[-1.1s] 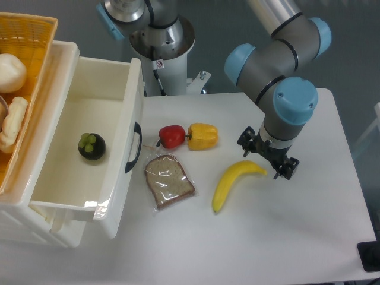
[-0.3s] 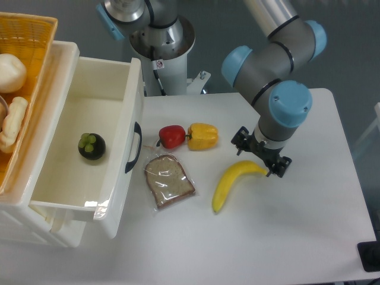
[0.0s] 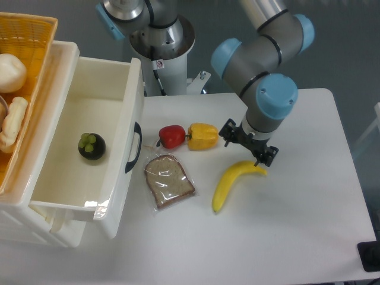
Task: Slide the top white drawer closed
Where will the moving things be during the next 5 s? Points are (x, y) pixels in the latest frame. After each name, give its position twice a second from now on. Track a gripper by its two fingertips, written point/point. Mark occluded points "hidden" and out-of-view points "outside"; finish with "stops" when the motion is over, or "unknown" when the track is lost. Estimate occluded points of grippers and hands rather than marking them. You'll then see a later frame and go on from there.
top white drawer: (89, 144) (89, 144) (89, 144) (89, 144) (89, 144) (80, 143) (69, 142) (57, 139) (50, 138) stops
dark mangosteen with green cap: (92, 147) (92, 147) (92, 147) (92, 147) (92, 147) (81, 146) (66, 144) (50, 143) hidden hidden hidden
gripper: (254, 161)/(227, 143) (228, 166)/(202, 154) (186, 167)/(180, 165) (157, 149)/(154, 148) (145, 151)/(141, 149) (135, 151)/(132, 149) (120, 149)/(116, 147) (101, 147)/(96, 145) (91, 147)/(87, 144) (117, 156)/(95, 144) (204, 160)/(169, 144)

